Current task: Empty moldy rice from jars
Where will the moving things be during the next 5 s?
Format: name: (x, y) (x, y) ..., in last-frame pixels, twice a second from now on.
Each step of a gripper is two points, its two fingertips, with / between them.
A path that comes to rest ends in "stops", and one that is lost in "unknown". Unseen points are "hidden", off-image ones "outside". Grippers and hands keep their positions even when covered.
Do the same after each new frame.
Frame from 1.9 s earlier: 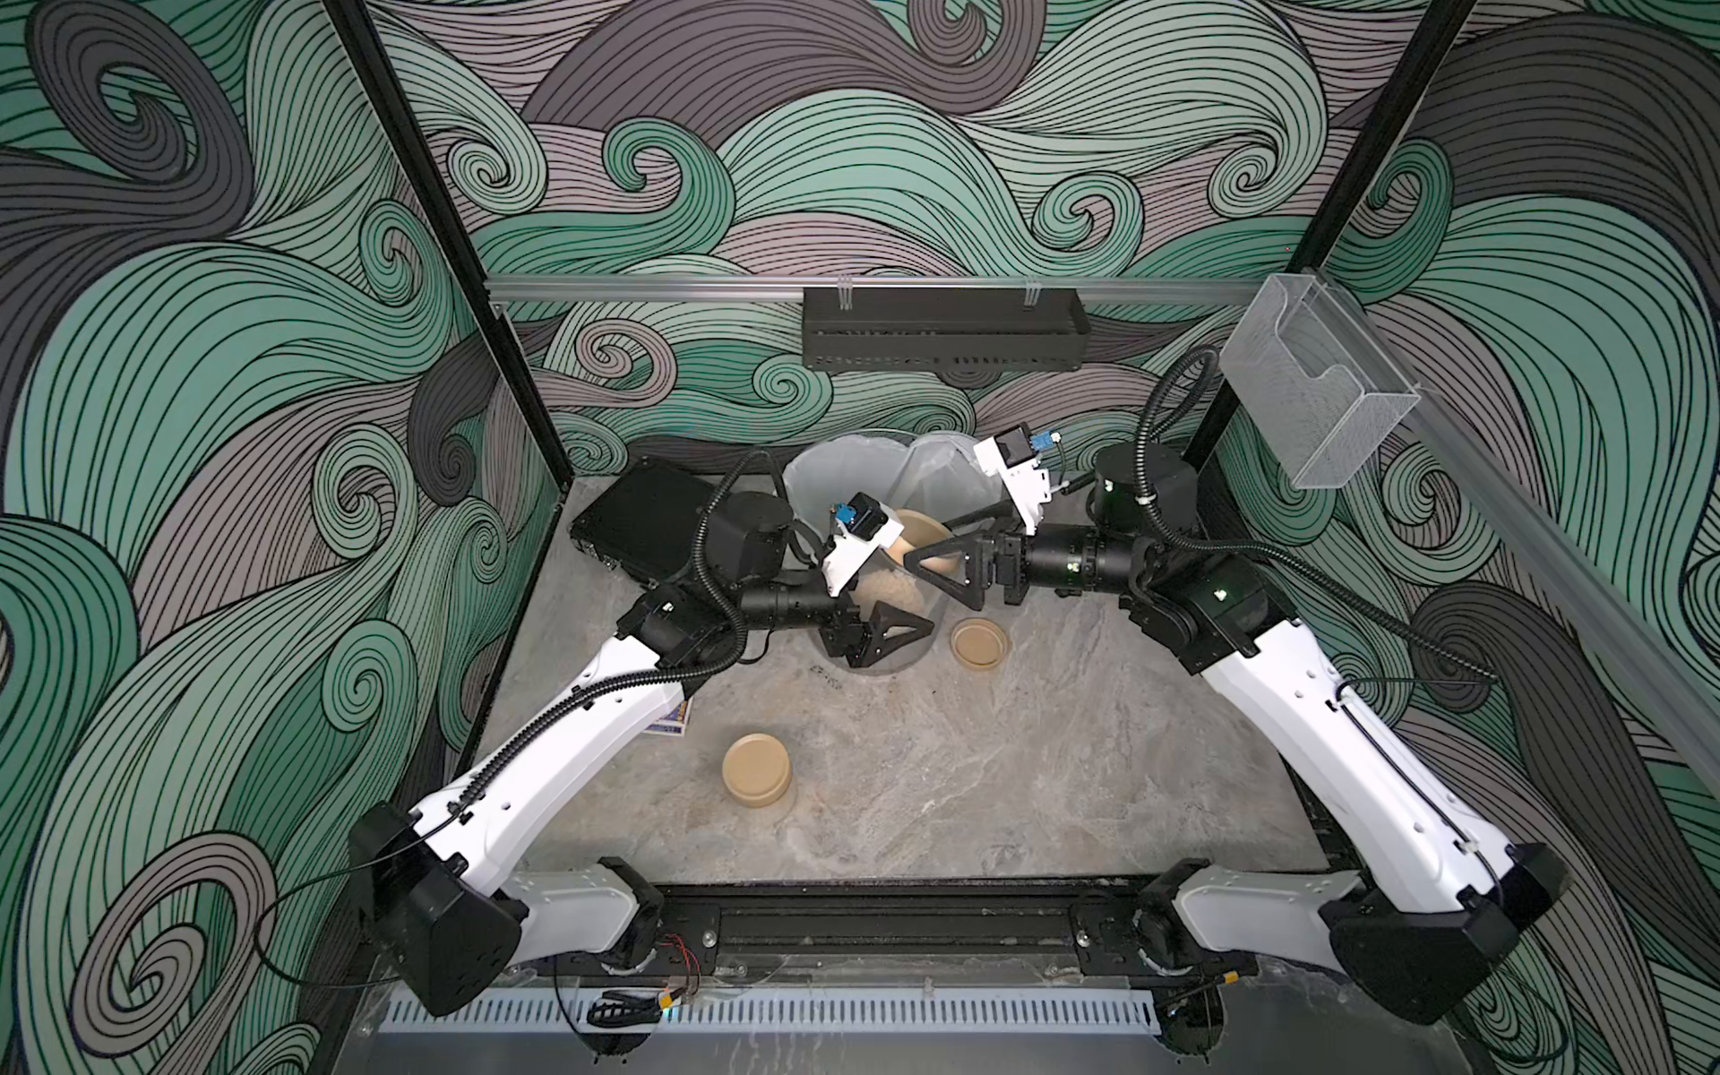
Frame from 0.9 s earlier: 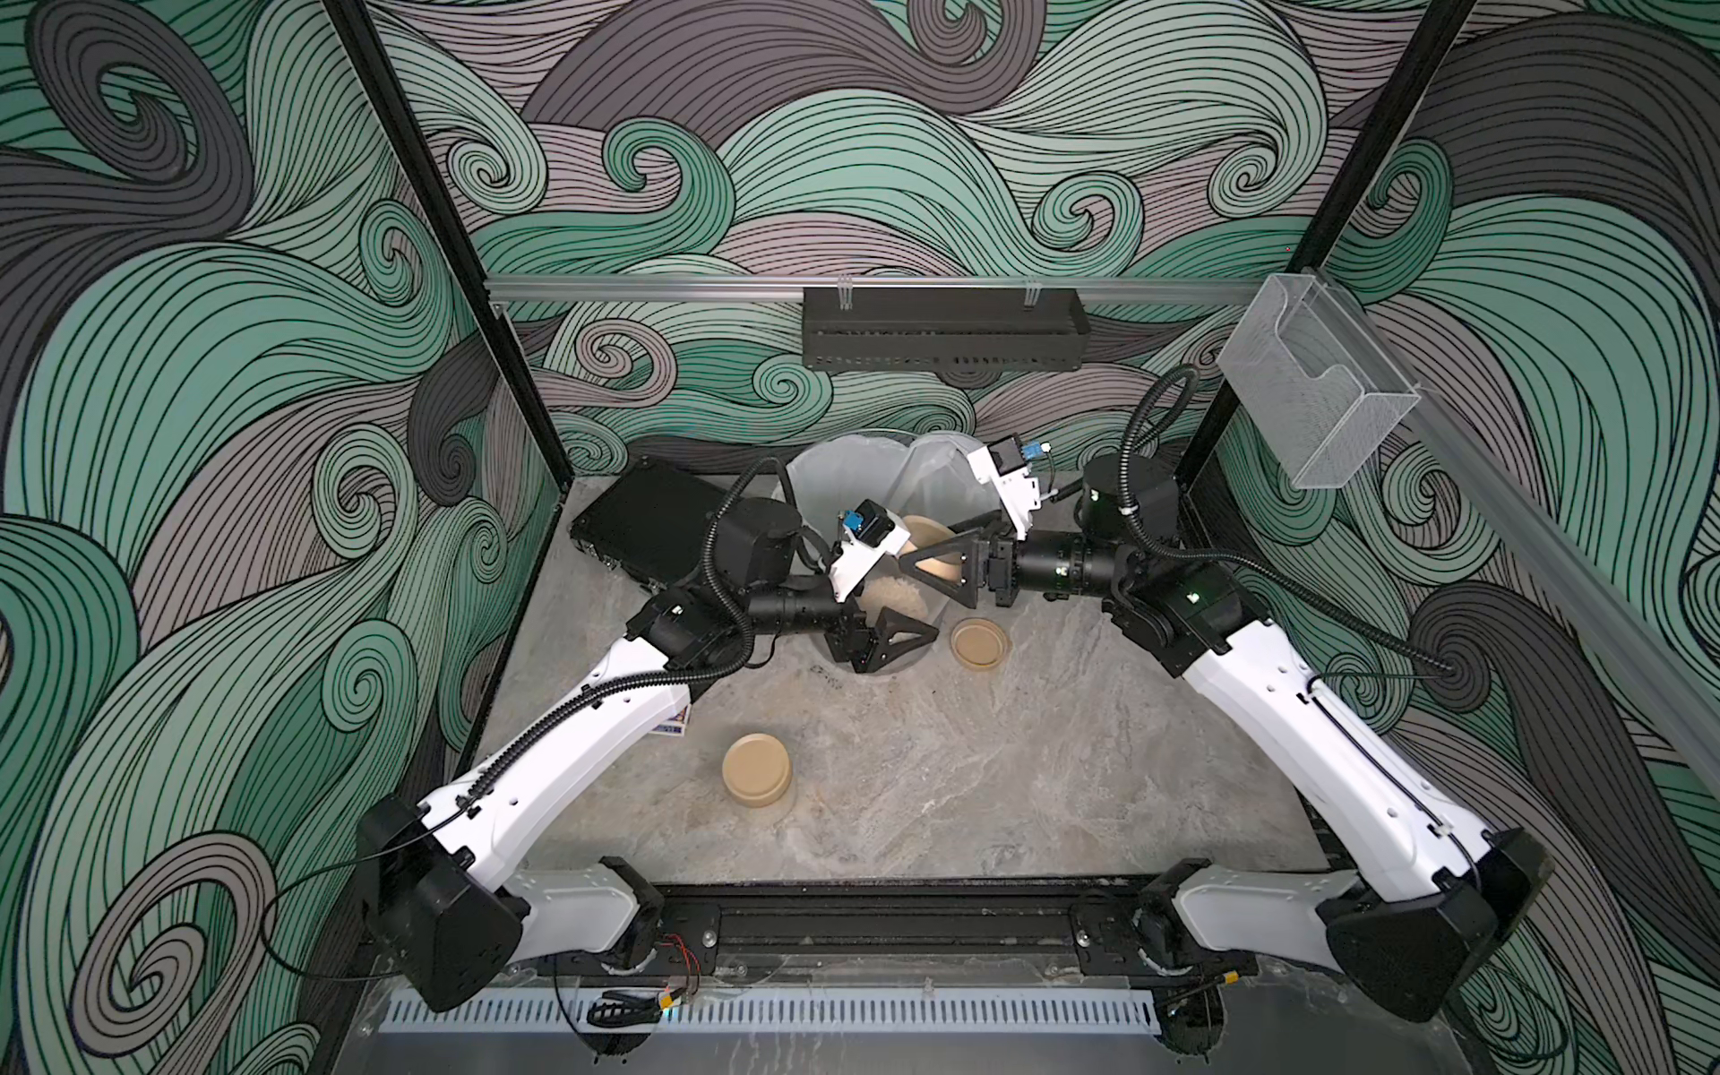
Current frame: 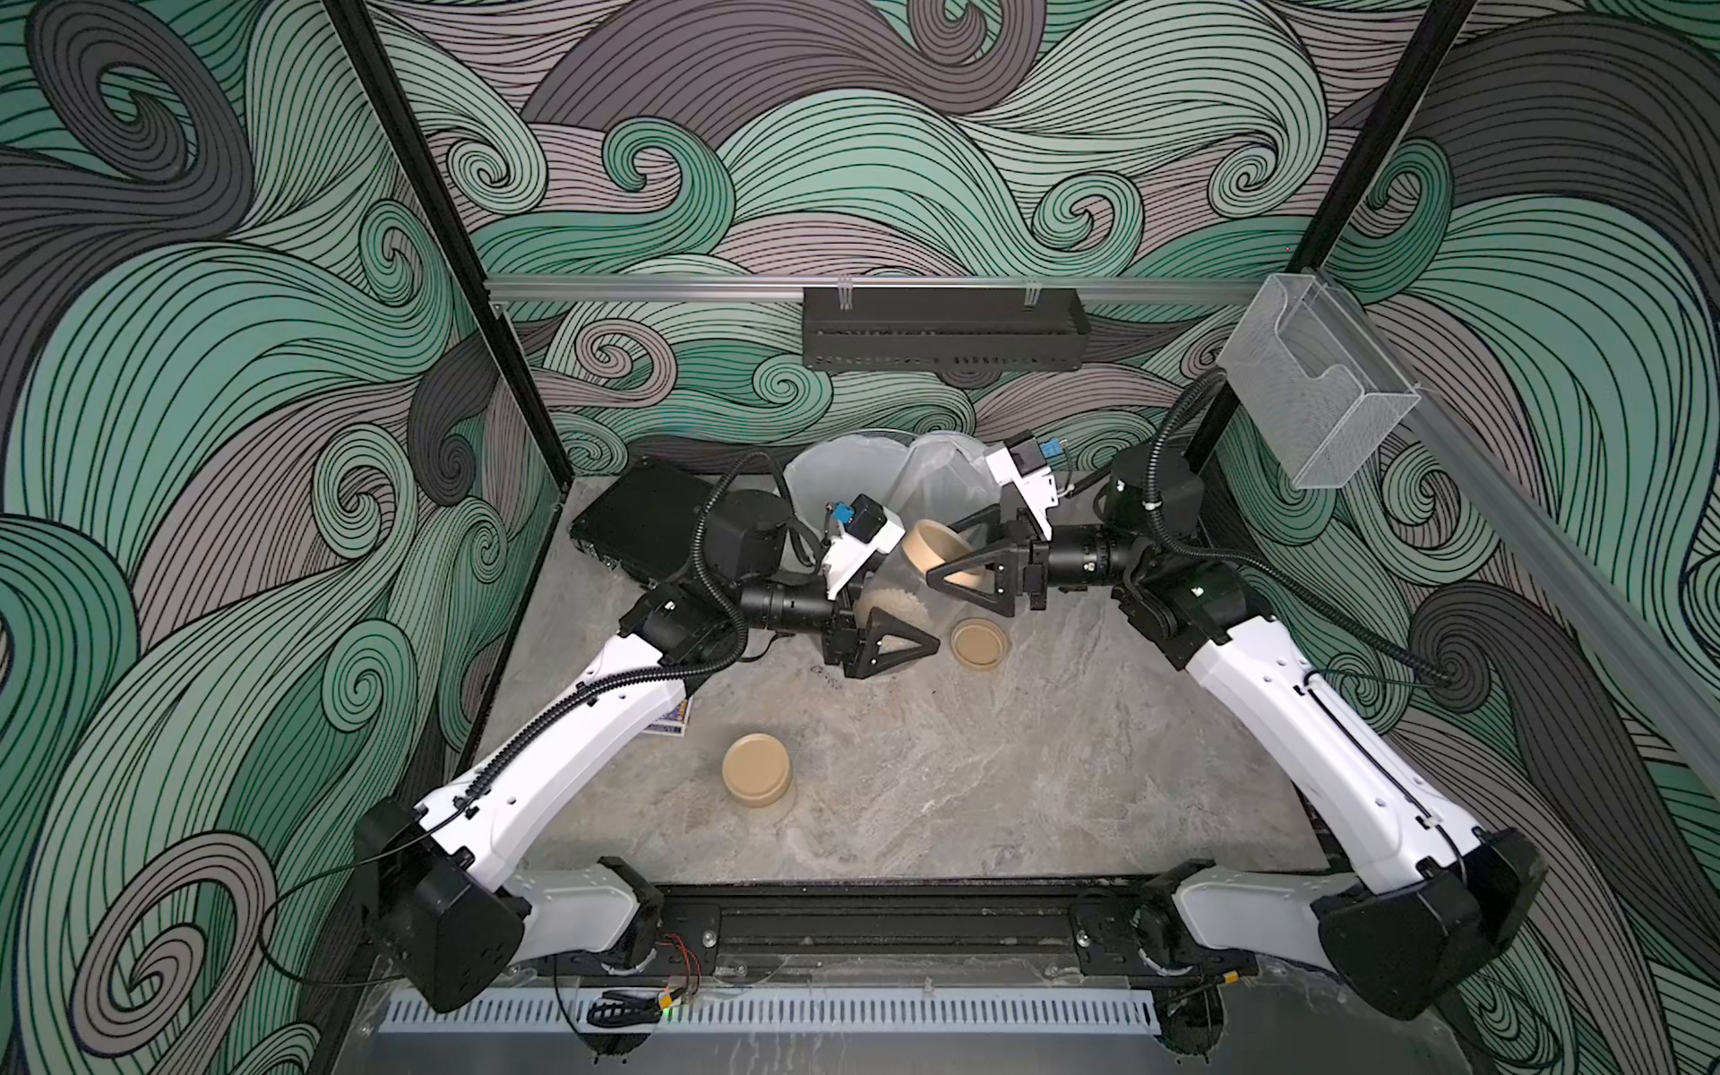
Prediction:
clear jar with rice: (908, 589) (908, 585) (910, 583) (912, 585) (911, 584) (906, 578) (894, 562) (890, 557) (888, 555) (885, 554) (877, 542)
tan round jar lid: (941, 551) (937, 541) (939, 529) (957, 509) (989, 514) (1037, 564) (1013, 650) (991, 709) (982, 716) stops
robot's left gripper: (919, 596)/(936, 646) (927, 596)/(936, 648) (928, 593)/(936, 646) (930, 598)/(939, 651) (926, 593)/(937, 648) (913, 573)/(932, 631) (899, 554)/(920, 611) stops
robot's right gripper: (928, 575)/(926, 544) (932, 568)/(912, 532) (937, 559)/(915, 520) (943, 534)/(929, 495) (982, 525)/(980, 484) (1013, 582)/(1035, 550) (994, 662)/(1030, 647) (961, 724)/(1007, 715) (952, 726)/(1003, 718) (945, 710)/(1003, 702) (947, 698)/(1009, 689)

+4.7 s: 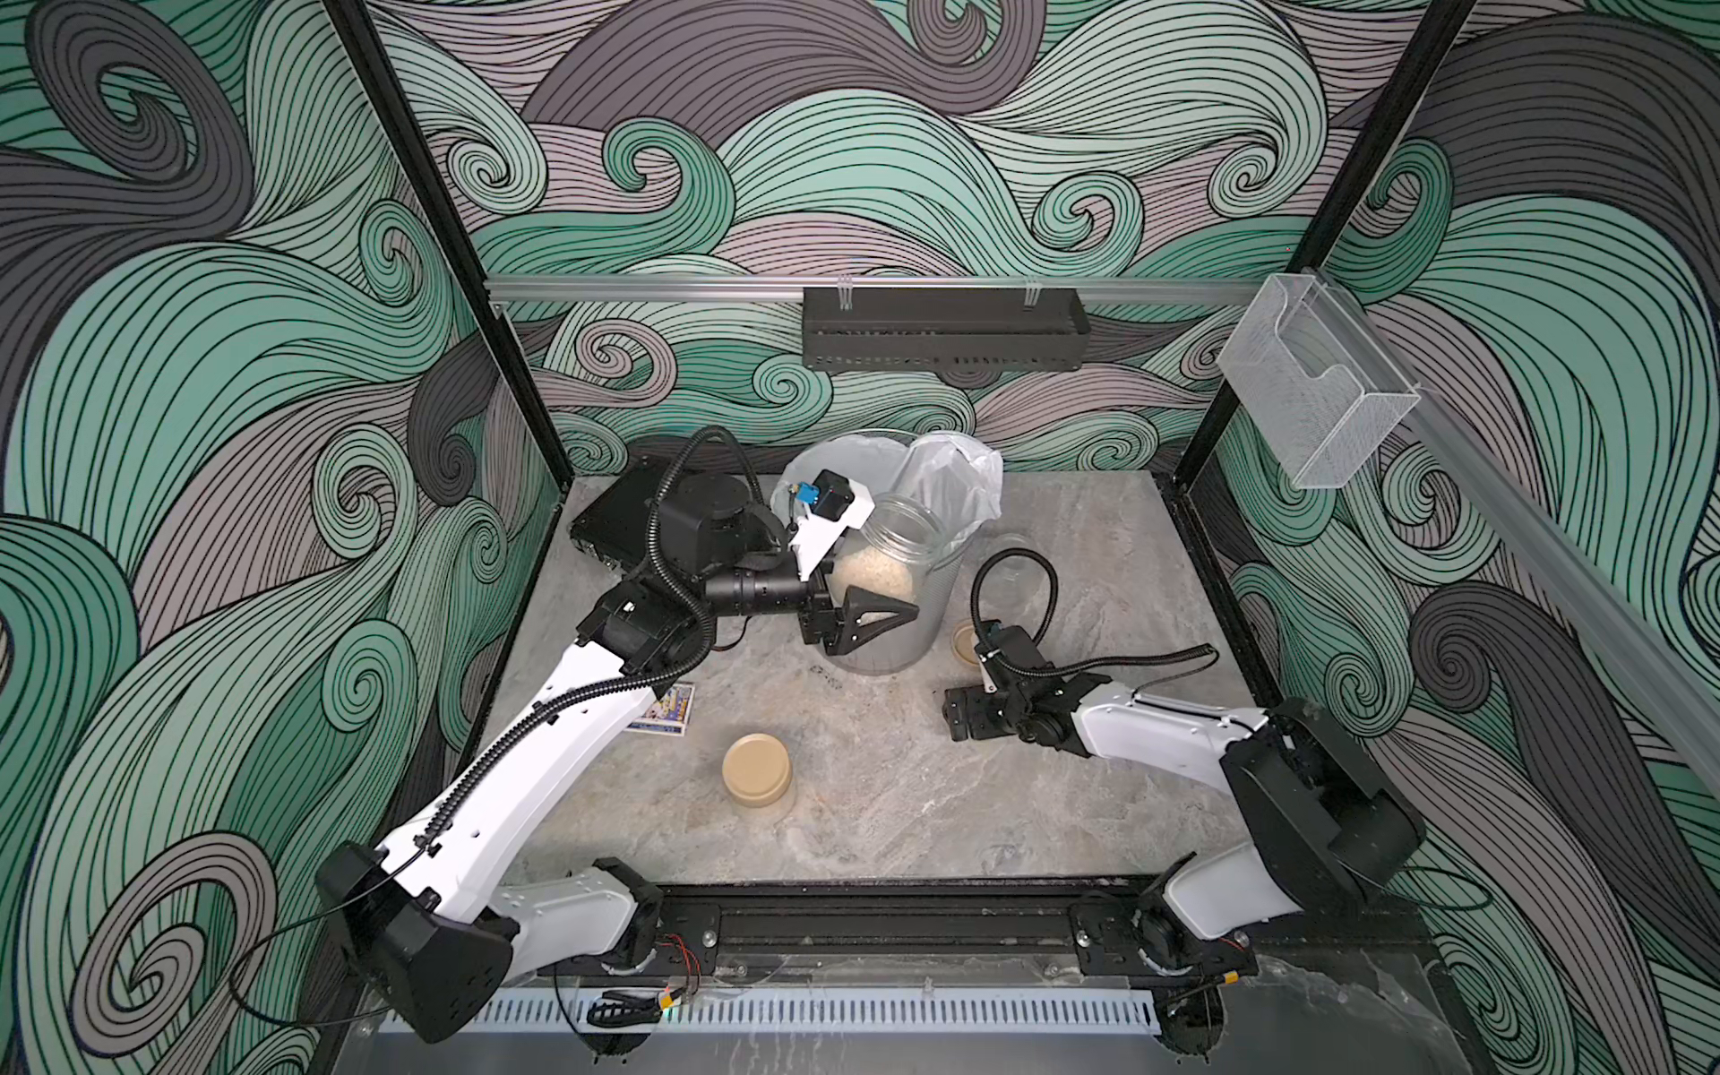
clear jar with rice: (884, 554) (873, 534) (878, 506) (884, 492) (884, 492) (885, 493) (887, 498) (886, 499) (886, 495) (894, 491) (906, 489)
robot's left gripper: (890, 551)/(913, 609) (874, 535)/(900, 591) (871, 486)/(898, 540) (872, 474)/(898, 526) (871, 479)/(897, 531) (876, 482)/(900, 536) (880, 493)/(901, 548) (879, 489)/(901, 547) (877, 472)/(904, 540) (864, 469)/(893, 542) (827, 437)/(883, 490)
robot's right gripper: (946, 711)/(1006, 703) (953, 677)/(1017, 668) (1016, 551)/(1085, 534) (953, 474)/(984, 435) (916, 499)/(928, 473) (898, 511)/(908, 483) (888, 505)/(890, 497) (888, 506)/(891, 499) (886, 515)/(888, 511) (899, 496)/(902, 494) (900, 492)/(903, 491)

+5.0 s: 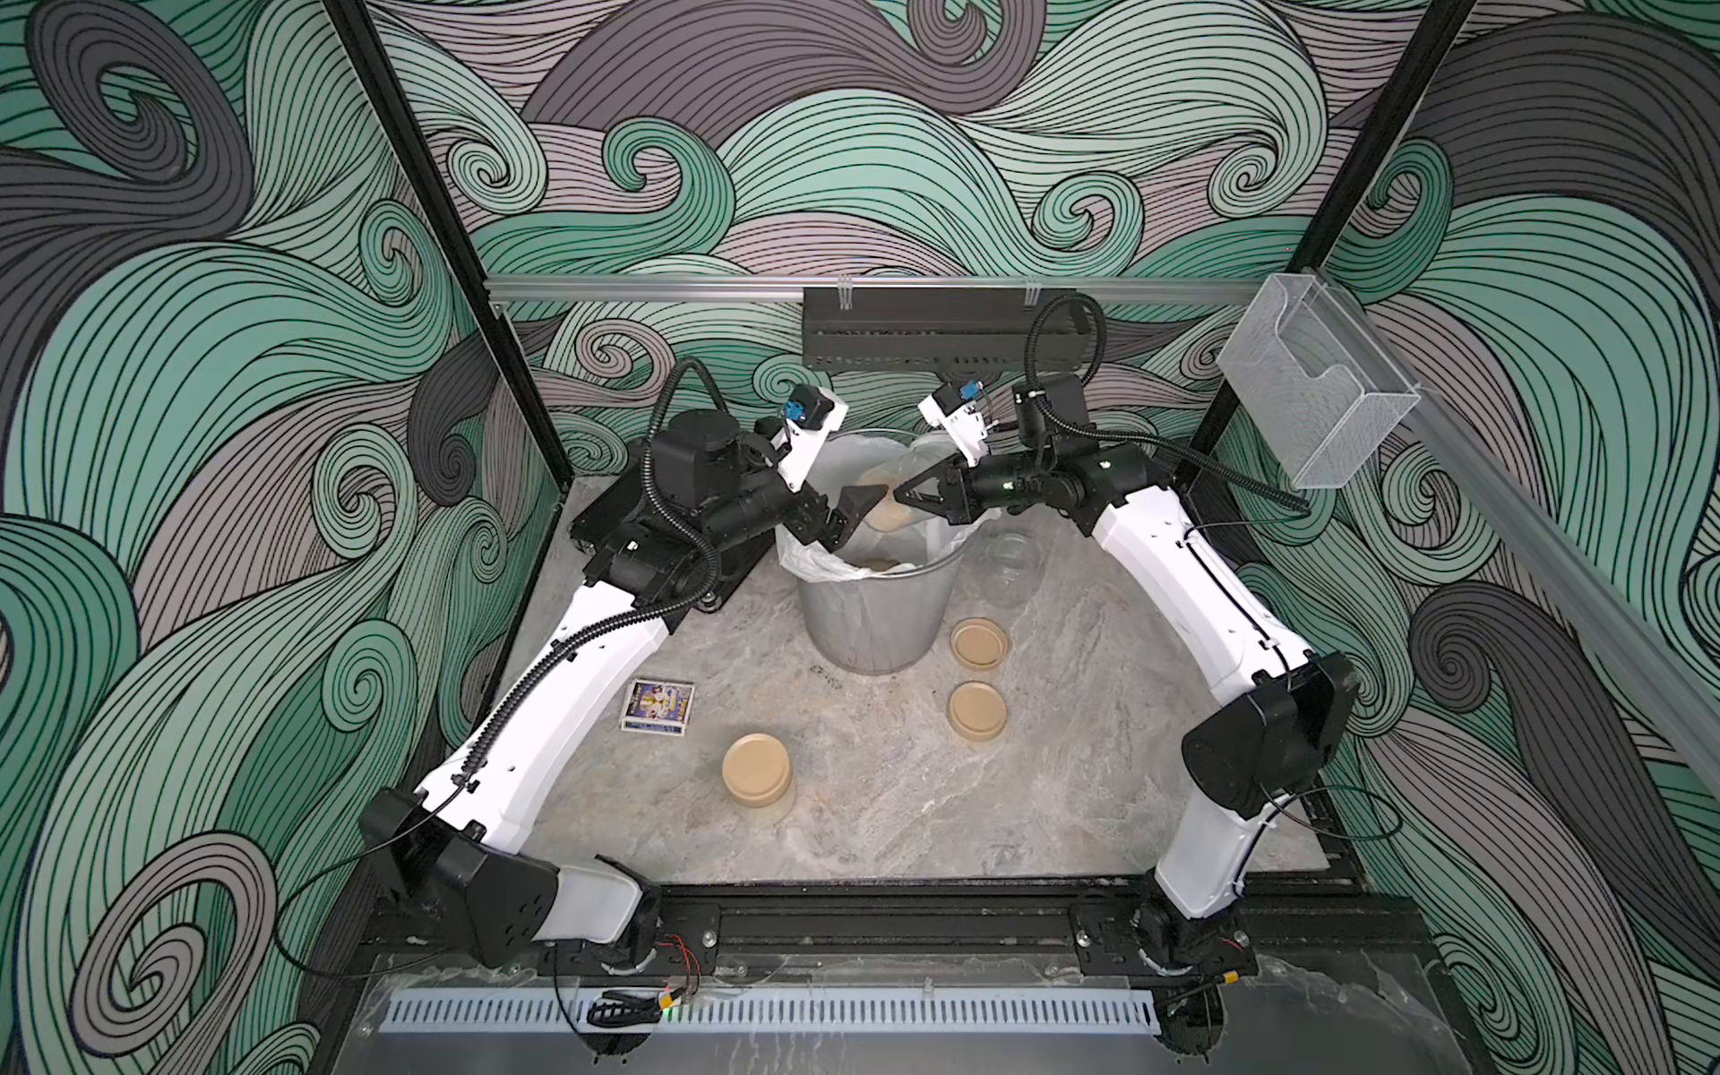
clear jar with rice: (906, 489) (906, 454) (900, 414) (891, 428) (885, 439) (888, 443) (893, 453) (879, 450) (854, 455) (837, 458) (825, 459)
robot's left gripper: (827, 437)/(883, 490) (766, 421)/(825, 400) (827, 464)/(828, 397) (865, 469)/(847, 400) (885, 458)/(865, 399) (891, 461)/(873, 402) (885, 466)/(875, 409) (859, 457)/(865, 404) (817, 442)/(836, 394) (793, 445)/(822, 403) (782, 442)/(815, 401)
robot's right gripper: (900, 492)/(903, 491) (905, 458)/(907, 456) (905, 421)/(908, 419) (883, 443)/(885, 441) (879, 445)/(881, 443) (874, 449)/(887, 439) (941, 471)/(970, 455) (1029, 581)/(1070, 573) (1035, 609)/(1078, 608) (1031, 610)/(1072, 612) (1024, 607)/(1064, 611)

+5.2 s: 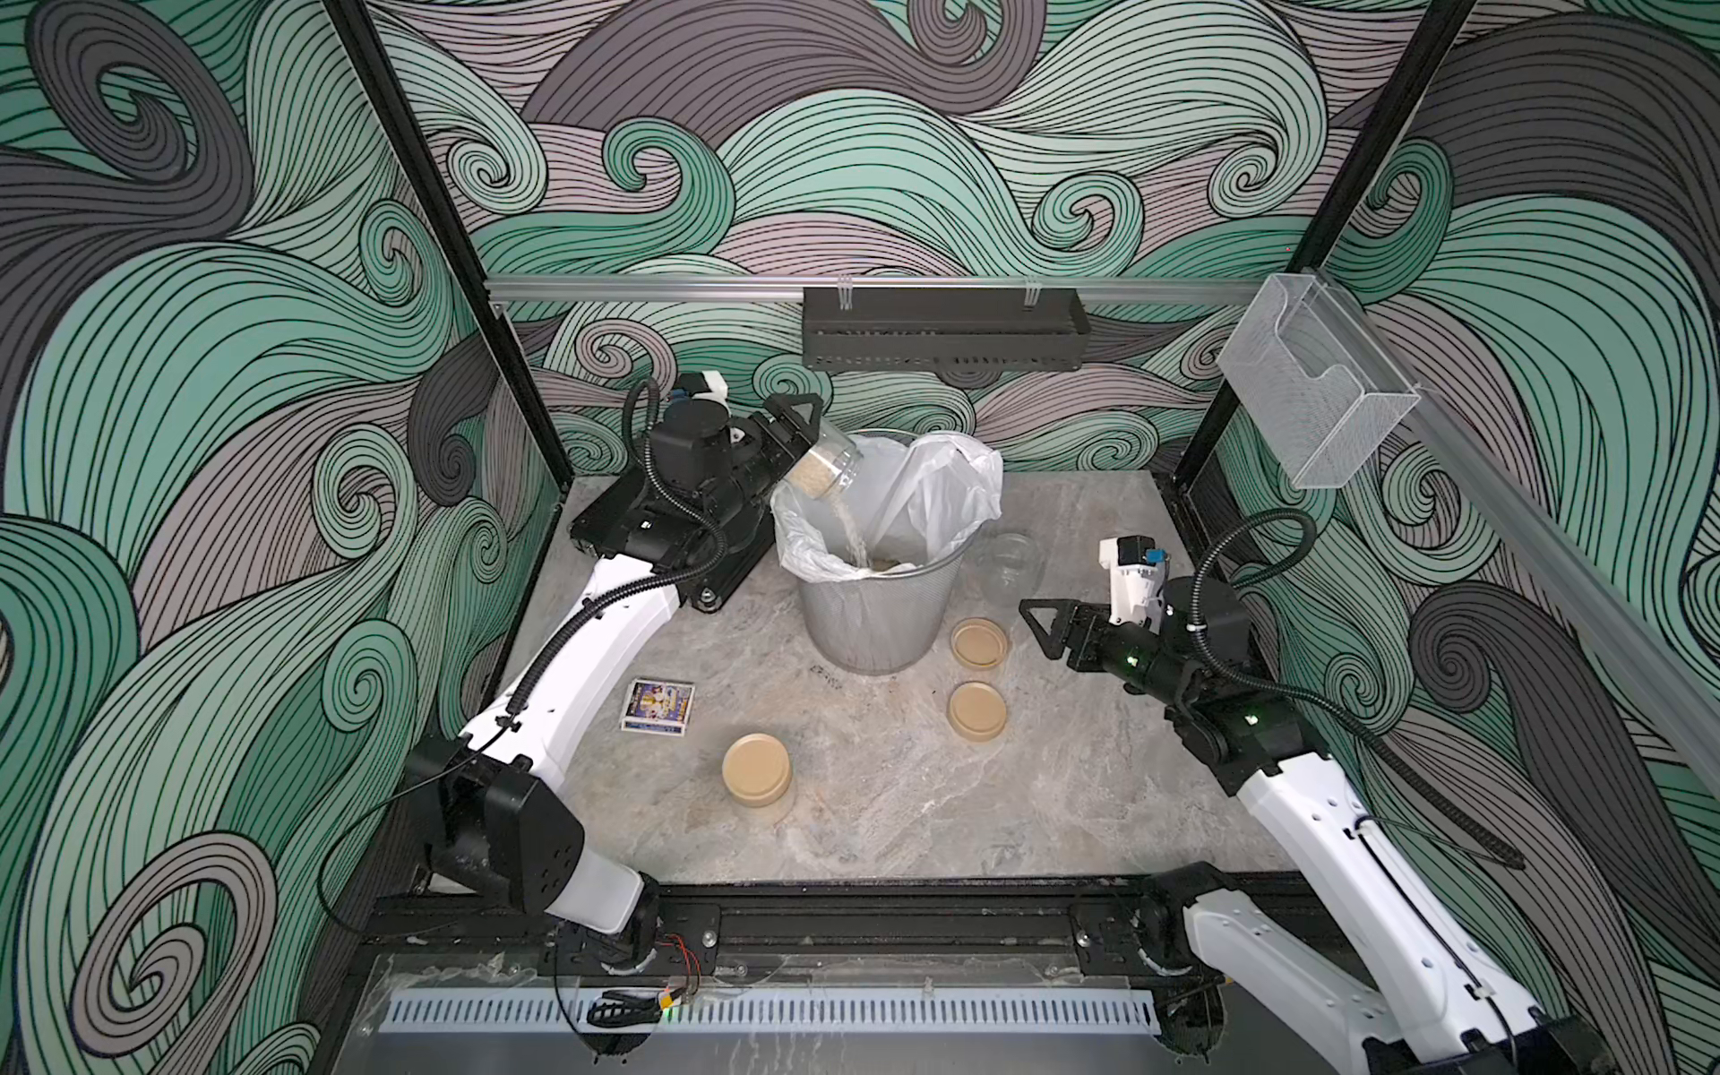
clear jar with rice: (820, 460) (816, 462) (812, 465) (819, 466) (840, 470) (850, 472) (859, 475) (866, 483) stops
robot's left gripper: (780, 441)/(814, 402) (769, 436)/(806, 399) (768, 439)/(808, 404) (779, 438)/(823, 407) (801, 429)/(853, 407) (812, 428)/(870, 416) (824, 412)/(888, 414) (838, 413)/(903, 432) (849, 401)/(910, 441) (862, 411)/(915, 456) (832, 407)/(896, 431)

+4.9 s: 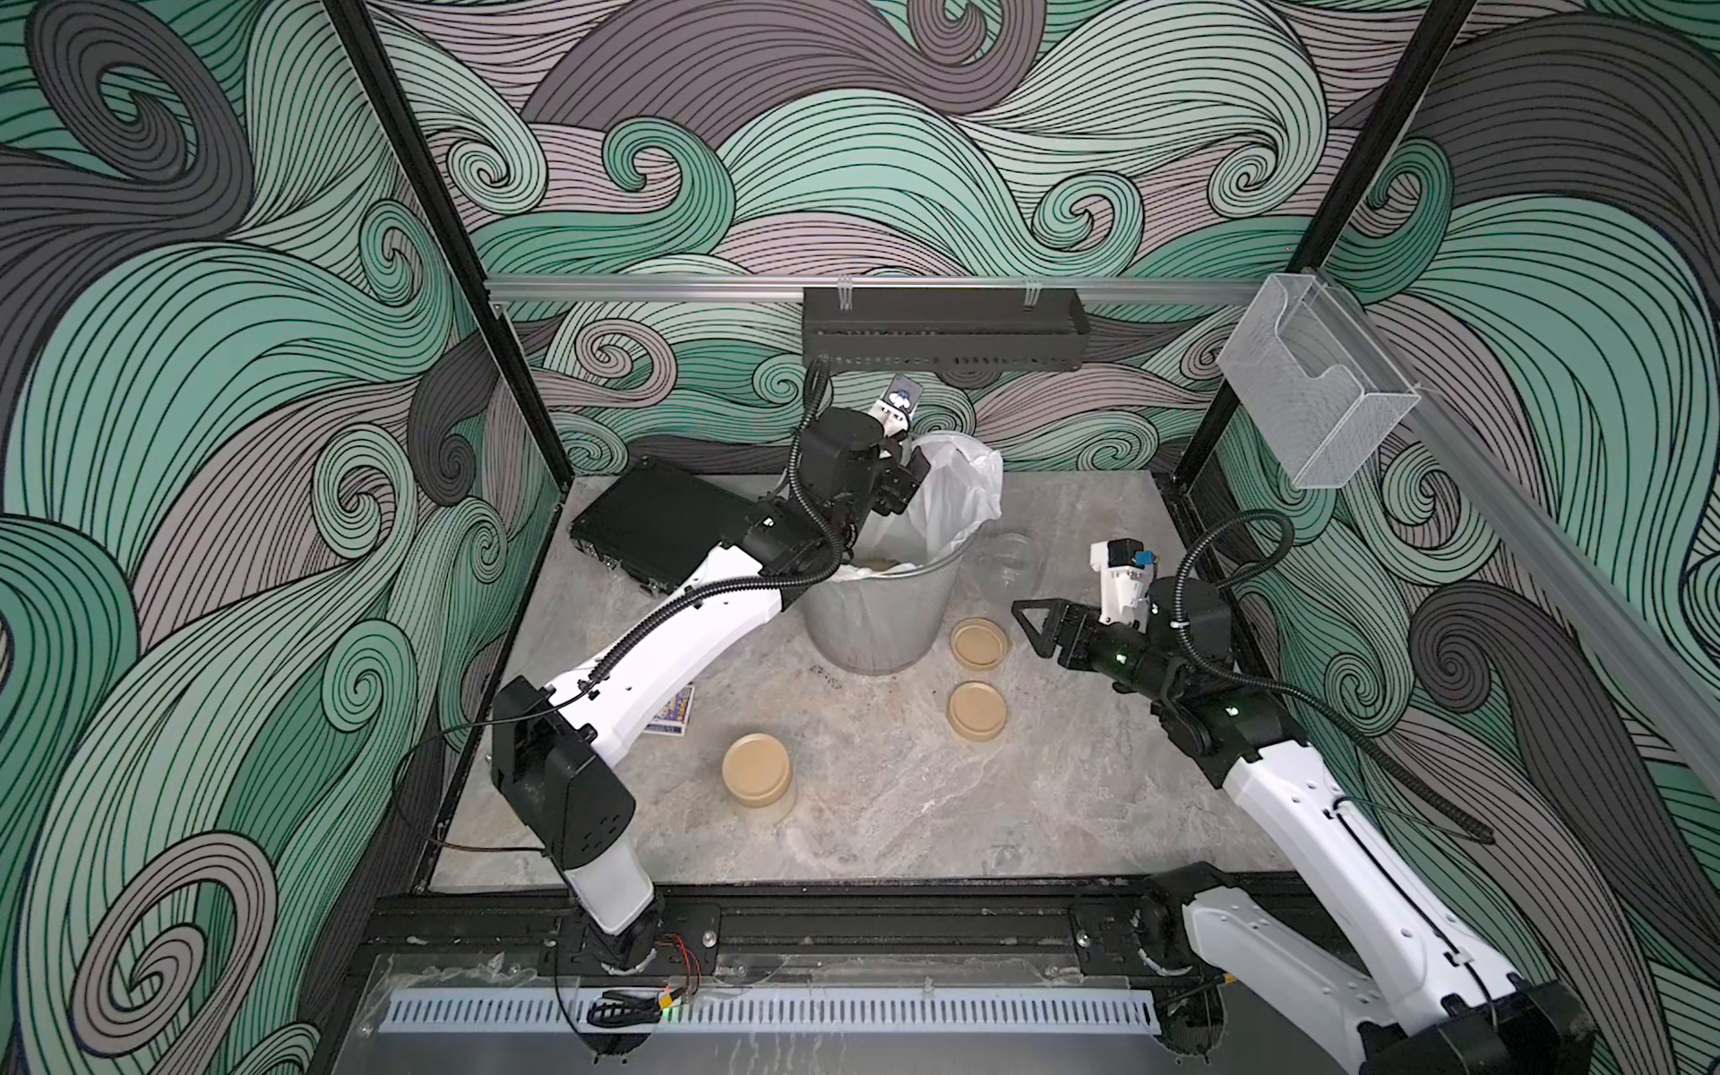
clear jar with rice: (879, 494) (862, 487) (853, 478) (860, 463) (871, 450) (891, 454) (898, 455) (900, 458) (899, 462) (913, 461) (959, 441)
robot's left gripper: (848, 413)/(909, 447) (815, 433)/(879, 439) (805, 436)/(869, 434) (810, 426)/(857, 397) (843, 435)/(866, 390) (869, 454)/(883, 404) (877, 458)/(890, 408) (876, 465)/(890, 406) (845, 458)/(868, 404) (796, 431)/(834, 388) (722, 440)/(780, 409)
robot's right gripper: (1014, 606)/(1052, 613) (1016, 607)/(1054, 614) (1015, 603)/(1052, 609) (991, 542)/(1016, 542) (932, 496)/(948, 485) (898, 487)/(912, 476) (888, 472)/(891, 470) (886, 473)/(888, 471) (886, 475)/(889, 473) (895, 485)/(898, 483) (946, 465)/(950, 461)

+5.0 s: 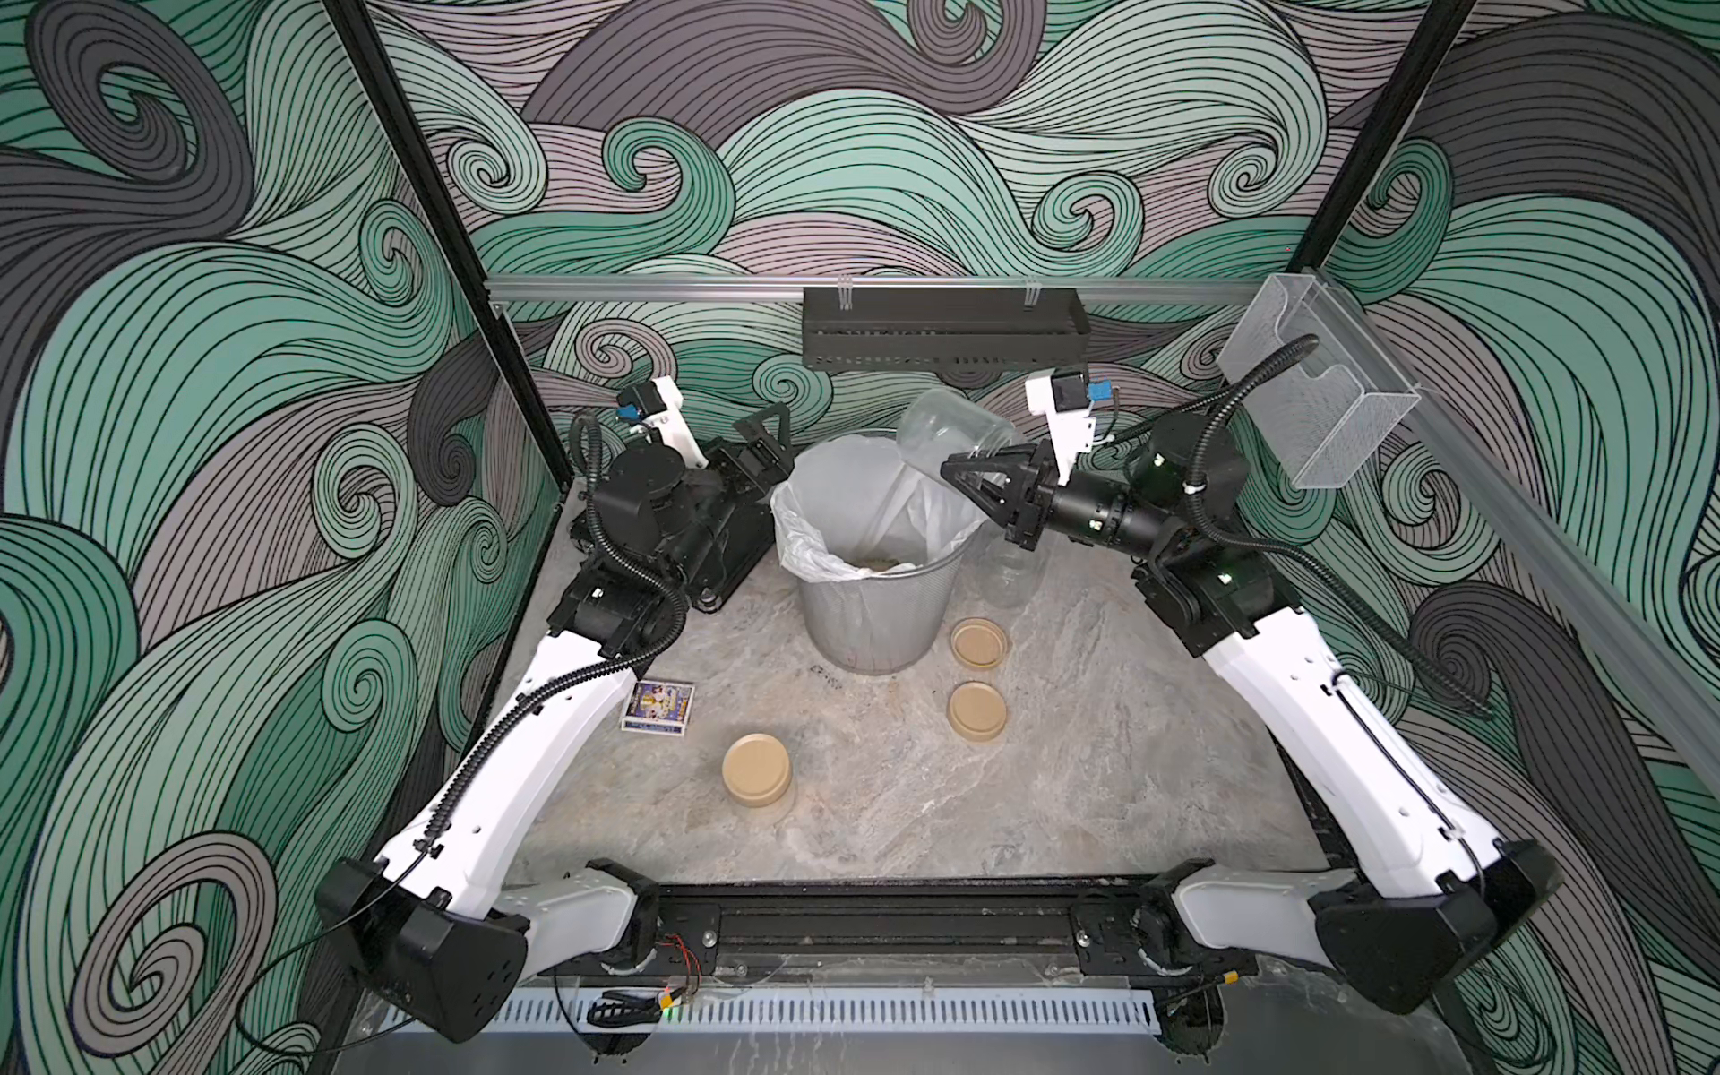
clear jar with rice: (959, 441) (994, 580) (979, 640) (964, 700) (948, 746) (933, 739) (924, 733) stops
robot's left gripper: (722, 440)/(780, 409) (700, 477)/(761, 448) (699, 496)/(762, 468) (697, 504)/(760, 475) (692, 506)/(756, 479) (689, 510)/(753, 483) (688, 510)/(752, 483) (685, 511)/(750, 484) (685, 512)/(749, 484) (683, 512)/(748, 484) (660, 513)/(726, 485)
robot's right gripper: (946, 465)/(950, 461) (987, 609)/(990, 604) (975, 709)/(978, 705) (943, 757)/(946, 751) (927, 762)/(929, 755) (918, 754)/(920, 747) (912, 755)/(914, 748) (907, 749)/(910, 741) (901, 748)/(909, 725) (911, 734)/(921, 703) (906, 744)/(918, 697)

